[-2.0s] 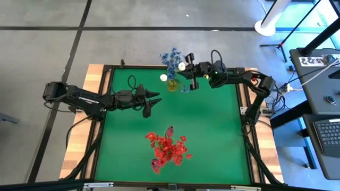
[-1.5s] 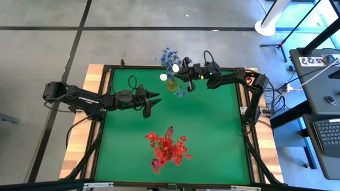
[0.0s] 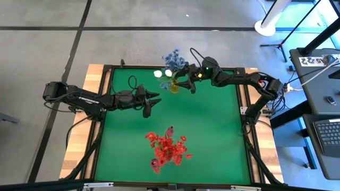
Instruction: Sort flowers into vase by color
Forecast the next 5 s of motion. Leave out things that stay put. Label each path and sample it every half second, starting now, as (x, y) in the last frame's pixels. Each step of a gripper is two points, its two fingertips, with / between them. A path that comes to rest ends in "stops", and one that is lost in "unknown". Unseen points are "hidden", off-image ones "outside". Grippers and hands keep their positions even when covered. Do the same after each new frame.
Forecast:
yellow glass vase: (174, 86) (175, 86) (181, 84) (182, 84) (183, 84) (183, 84) (183, 84) (183, 84) (183, 84) (186, 85) (189, 85)
bunch of blue flowers: (174, 66) (174, 66) (183, 64) (183, 64) (186, 65) (185, 65) (185, 66) (185, 65) (185, 65) (190, 66) (194, 66)
white tulip: (164, 78) (164, 77) (171, 71) (172, 73) (173, 72) (173, 71) (173, 70) (173, 70) (173, 70) (177, 71) (179, 73)
white tulip: (170, 76) (173, 75) (181, 73) (181, 74) (181, 73) (181, 75) (180, 75) (180, 73) (180, 73) (185, 74) (189, 76)
robot's right gripper: (175, 83)/(173, 75) (177, 85)/(176, 78) (183, 82)/(182, 74) (185, 86)/(185, 79) (189, 92)/(187, 84) (195, 98)/(189, 90) (194, 96)/(188, 88) (190, 94)/(187, 85) (191, 96)/(188, 85) (197, 97)/(194, 86) (199, 96)/(197, 85)

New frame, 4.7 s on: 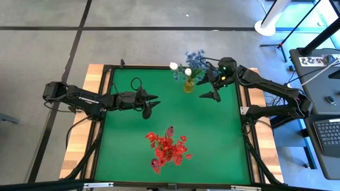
robot's left gripper: (158, 98)/(160, 102) (158, 98)/(160, 102) (158, 98)/(160, 102) (158, 98)/(160, 102) (158, 97)/(160, 101) (161, 83)/(162, 88) (174, 80)/(175, 85) (184, 81)/(185, 86) (186, 80)/(188, 88) (191, 78)/(194, 86) (192, 78)/(196, 85)
robot's right gripper: (199, 97)/(197, 85) (199, 94)/(197, 87) (200, 95)/(199, 90) (205, 95)/(204, 87) (205, 96)/(204, 88) (199, 97)/(197, 89) stops

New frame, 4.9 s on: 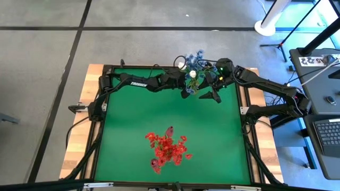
robot's left gripper: (191, 78)/(195, 85) (194, 75)/(198, 83) (194, 76)/(197, 79) (194, 79)/(194, 79) (192, 80)/(192, 80) (191, 80)/(191, 80) (189, 80)/(190, 81) (184, 82)/(187, 87) (171, 83)/(174, 89) (158, 89)/(160, 95) (146, 91)/(148, 97)
robot's right gripper: (199, 98)/(197, 90) (199, 98)/(196, 90) (199, 98)/(196, 90) (199, 97)/(197, 89) (206, 95)/(204, 87) (213, 95)/(213, 86) (218, 96)/(217, 86) (218, 95)/(217, 86) (218, 95)/(218, 86) (217, 92)/(218, 84) (215, 93)/(216, 85)

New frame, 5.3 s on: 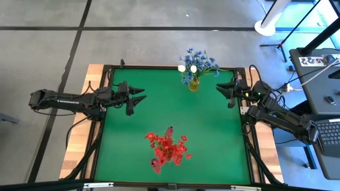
robot's left gripper: (144, 90)/(146, 96) (142, 90)/(143, 91) (142, 94)/(142, 94) (138, 96)/(138, 96) (137, 97)/(137, 97) (138, 103)/(138, 103) stops
robot's right gripper: (216, 88)/(216, 85) (215, 88)/(215, 87) (206, 100)/(206, 99) (210, 104)/(210, 104) (216, 106)/(216, 106) (214, 109)/(214, 109) stops

